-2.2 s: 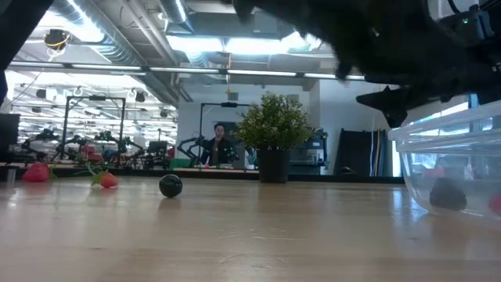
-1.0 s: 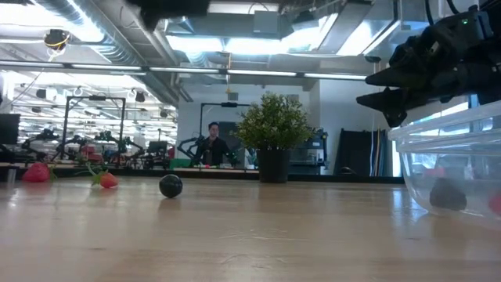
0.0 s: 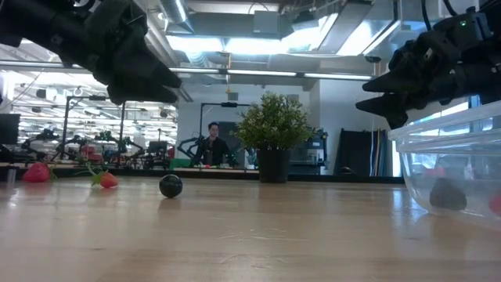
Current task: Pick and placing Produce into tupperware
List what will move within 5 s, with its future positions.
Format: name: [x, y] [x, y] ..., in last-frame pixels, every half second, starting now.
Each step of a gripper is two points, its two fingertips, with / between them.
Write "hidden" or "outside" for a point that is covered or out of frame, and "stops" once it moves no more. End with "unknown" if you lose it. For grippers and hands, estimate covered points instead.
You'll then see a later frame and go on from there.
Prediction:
dark round fruit: [171, 186] [171, 186] [171, 186] [171, 186] [171, 186] [171, 186] [170, 184] [170, 177] [214, 114] [258, 53] hidden
robot's left gripper: [177, 100]/[181, 86] [178, 97]/[180, 79] [193, 133]/[206, 126] [178, 160]/[192, 163] [170, 183]/[185, 188] [172, 186]/[189, 191] [175, 191]/[191, 195] [178, 193]/[186, 196] [218, 120]/[225, 119] [344, 13]/[350, 3] [457, 34]/[471, 20]
robot's right gripper: [365, 87]/[358, 105] [365, 88]/[358, 106] [366, 90]/[358, 107] [366, 90]/[358, 107] [366, 91]/[359, 109] [367, 94]/[360, 112] [367, 94]/[360, 112] [367, 94]/[360, 112] [367, 94]/[359, 111] [367, 94]/[359, 111] [368, 98]/[361, 115]

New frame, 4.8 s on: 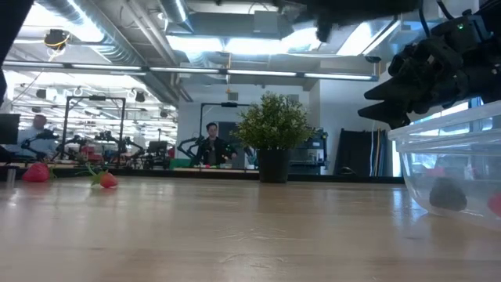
robot's left gripper: [421, 3]/outside [474, 106]/[491, 97] [473, 126]/[491, 117] [460, 118]/[483, 106] [370, 24]/[380, 4] [239, 48]/[236, 33] [158, 116]/[154, 109] [118, 162]/[113, 158] [110, 184]/[100, 186] [113, 188]/[106, 191] [108, 190]/[104, 192]
robot's right gripper: [367, 96]/[360, 112] [370, 105]/[363, 121] [370, 105]/[363, 122] [370, 105]/[363, 122] [371, 107]/[364, 124] [373, 114]/[367, 130] [373, 113]/[366, 129] [367, 118]/[364, 131] stops

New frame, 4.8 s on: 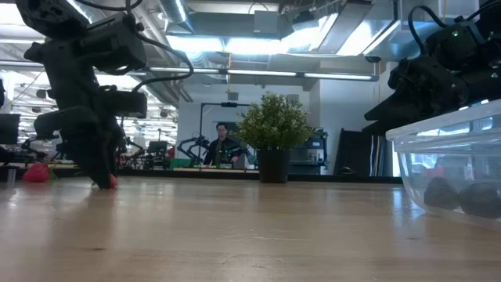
small stemmed strawberry: [106, 180] [127, 159] [205, 72] hidden hidden hidden hidden hidden hidden hidden hidden
robot's left gripper: [109, 189]/[104, 192] [114, 184]/[110, 186] [238, 45]/[237, 38] outside [497, 60]/outside [480, 107]/[498, 95] [404, 48]/[411, 36] [242, 26]/[245, 24] [156, 44]/[158, 43] [117, 91]/[122, 89] [99, 103]/[109, 94]

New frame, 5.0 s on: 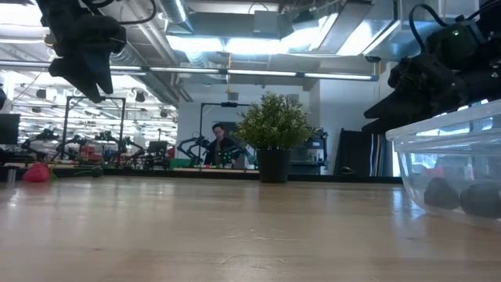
robot's left gripper: [99, 103]/[109, 94] [65, 120]/[79, 121] [53, 136]/[64, 140] [51, 144]/[61, 150] [45, 152]/[48, 157] [44, 162]/[45, 167] [21, 175]/[22, 182] [25, 177]/[26, 184] [29, 178]/[30, 185] [33, 180]/[33, 185] [35, 182]/[35, 184]

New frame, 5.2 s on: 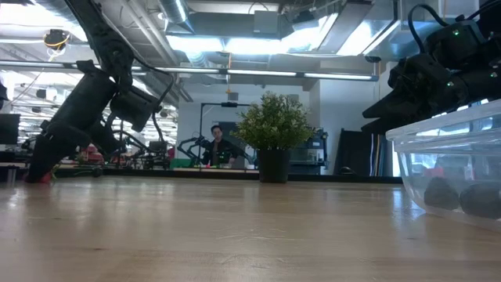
large red strawberry: [38, 173] [154, 102] hidden [433, 2] [451, 47] [473, 108] [482, 148] [489, 181] stops
robot's left gripper: [35, 182]/[36, 184] [139, 125]/[140, 112] outside [408, 8]/outside [480, 39]/[494, 19] [478, 101]/[496, 84] [470, 111]/[491, 89] [308, 52]/[312, 39] [182, 53]/[186, 49] [146, 54]/[152, 51] [119, 109]/[126, 110]

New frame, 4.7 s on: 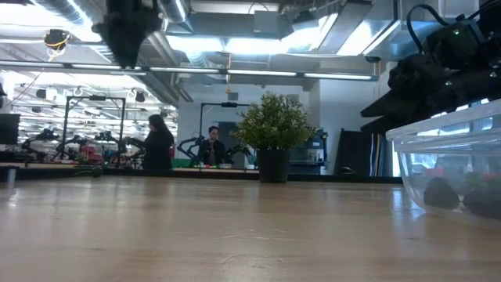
robot's left gripper: [123, 69]/[130, 69] [121, 122]/[128, 124] [115, 126]/[129, 130] [122, 140]/[132, 143] [104, 147]/[119, 153] [100, 145]/[113, 151] [107, 146]/[117, 150] [119, 147]/[126, 151] [114, 147]/[124, 153] [116, 147]/[127, 153] [92, 169]/[103, 177]

